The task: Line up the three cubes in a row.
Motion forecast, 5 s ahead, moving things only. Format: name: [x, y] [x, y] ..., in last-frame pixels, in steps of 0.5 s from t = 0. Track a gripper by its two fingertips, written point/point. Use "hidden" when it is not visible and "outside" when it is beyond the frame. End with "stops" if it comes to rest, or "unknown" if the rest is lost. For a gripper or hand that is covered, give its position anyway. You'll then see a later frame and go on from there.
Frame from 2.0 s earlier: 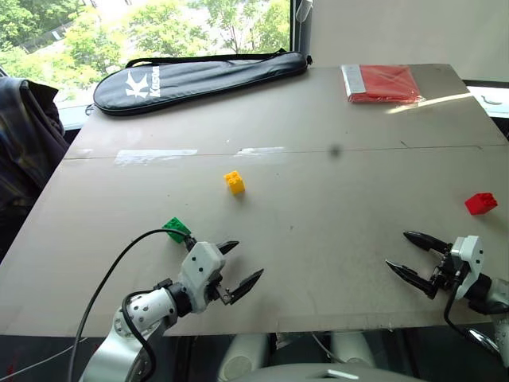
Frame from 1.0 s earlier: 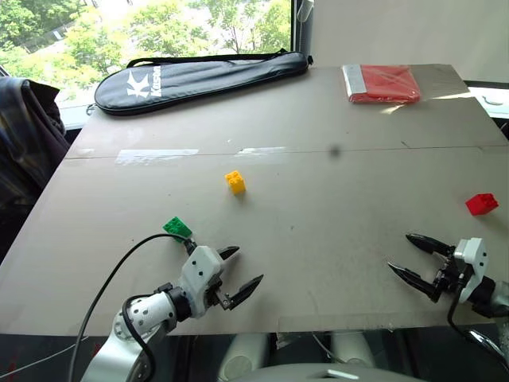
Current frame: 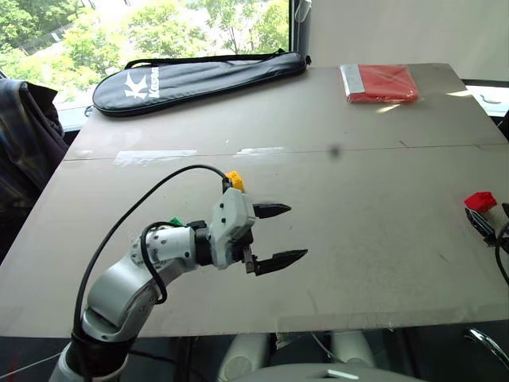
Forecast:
red cube block: [481, 204] [451, 206] [421, 209] [381, 222] [365, 231] [362, 226] [360, 218] [359, 220] [359, 220] [363, 222] [365, 221]
left gripper: [292, 208]/[308, 250] [290, 207]/[306, 249] [288, 206]/[304, 247] [279, 212]/[293, 254] [275, 220]/[290, 262] [278, 220]/[293, 265] [276, 224]/[291, 271] [276, 224]/[292, 270] [275, 227]/[291, 271] [226, 204]/[258, 228] [150, 230]/[192, 226]
right gripper: [502, 204]/[465, 208] [465, 205]/[436, 211] [428, 206]/[407, 215] [384, 214]/[368, 231] [365, 218]/[357, 243] [361, 213]/[355, 238] [360, 206]/[362, 246] [358, 208]/[360, 250] [356, 203]/[360, 239] [376, 190]/[376, 224] [391, 202]/[392, 242]

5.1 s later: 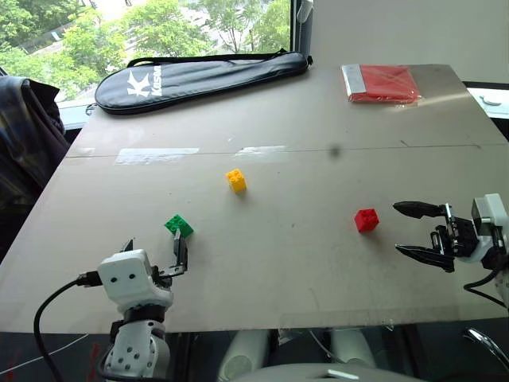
green cube block: [179, 227] [177, 228] [178, 228] [178, 227] [189, 223] [257, 217] [314, 221] [329, 221] [329, 221] [328, 220] [332, 221]
left gripper: [134, 238]/[178, 228] [143, 239]/[187, 227] [152, 234]/[194, 227] [160, 231]/[195, 226] [179, 228]/[199, 228] [250, 217]/[261, 229] [307, 216]/[312, 232] [323, 212]/[326, 233] [320, 204]/[327, 237] [262, 193]/[286, 219] [196, 195]/[233, 193]
right gripper: [393, 205]/[395, 247] [396, 200]/[399, 246] [394, 199]/[396, 247] [392, 200]/[395, 247] [391, 199]/[394, 247] [393, 202]/[394, 247] [399, 207]/[396, 249] [402, 210]/[397, 251] [402, 209]/[396, 249] [398, 194]/[392, 233] [394, 191]/[389, 230]

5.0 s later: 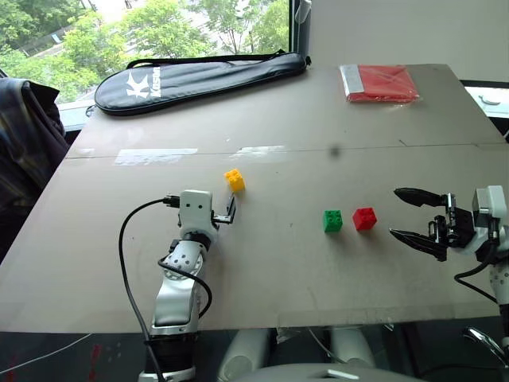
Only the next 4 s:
yellow cube block: [234, 180] [234, 180] [234, 180] [234, 180] [237, 179] [253, 188] [290, 213] [295, 222] [296, 220]
left gripper: [196, 195]/[233, 193] [209, 191]/[244, 191] [216, 186]/[250, 186] [223, 182]/[254, 182] [228, 182]/[249, 183] [246, 190]/[260, 195] [285, 208]/[292, 224] [290, 215]/[294, 233] [291, 213]/[295, 230]
right gripper: [394, 191]/[389, 230] [394, 190]/[388, 228] [395, 188]/[386, 225] [395, 187]/[385, 223] [395, 187]/[385, 223] [395, 190]/[387, 226] [398, 198]/[391, 236] [403, 201]/[398, 240] [403, 201]/[398, 240]

